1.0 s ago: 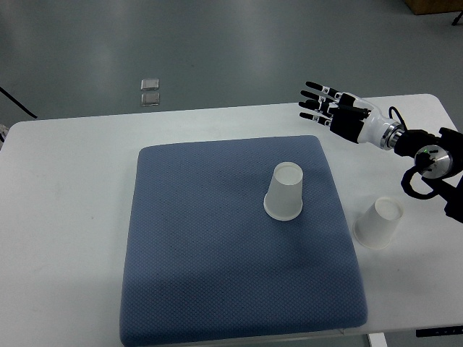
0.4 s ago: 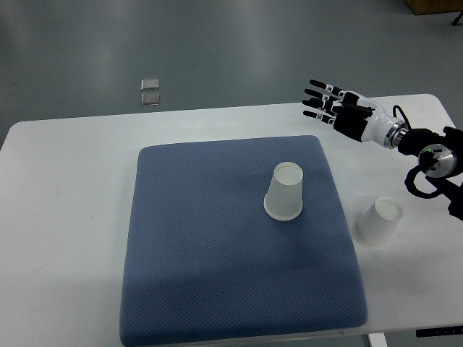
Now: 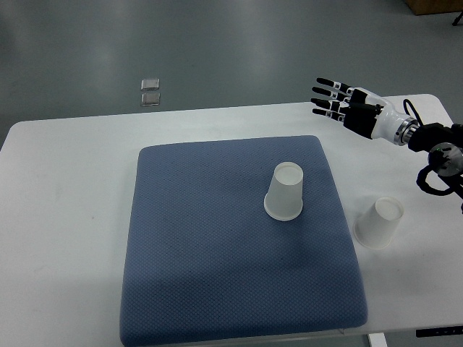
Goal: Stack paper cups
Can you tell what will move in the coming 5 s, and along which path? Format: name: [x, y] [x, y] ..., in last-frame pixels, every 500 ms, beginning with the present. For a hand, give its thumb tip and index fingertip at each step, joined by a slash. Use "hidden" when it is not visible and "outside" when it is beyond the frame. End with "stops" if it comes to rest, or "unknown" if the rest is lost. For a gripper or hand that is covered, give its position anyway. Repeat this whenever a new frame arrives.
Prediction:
white paper cup: [378, 223] [378, 223] [378, 223] [378, 223] [378, 223] [377, 223] [377, 218] [369, 170] [321, 138] [299, 149] [294, 156]
black and white robot hand: [336, 106]/[317, 80] [335, 122]/[328, 83] [375, 167]/[341, 120] [407, 214]/[359, 175] [400, 229]/[357, 190] [392, 233]/[358, 204] [389, 226]/[361, 205] [380, 178]/[353, 157] [335, 145]/[304, 125] [313, 155]/[281, 137] [307, 162]/[277, 145]

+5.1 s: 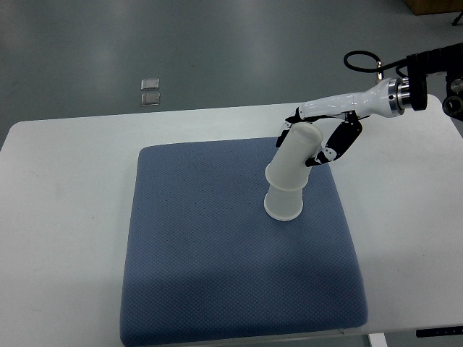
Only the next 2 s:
white paper cup: [293, 158] [288, 176] [284, 188] stops
black and white robot hand: [306, 163]/[276, 146] [310, 172]/[270, 142] [311, 161]/[273, 120] [315, 118]/[299, 84] [326, 109]/[307, 90]

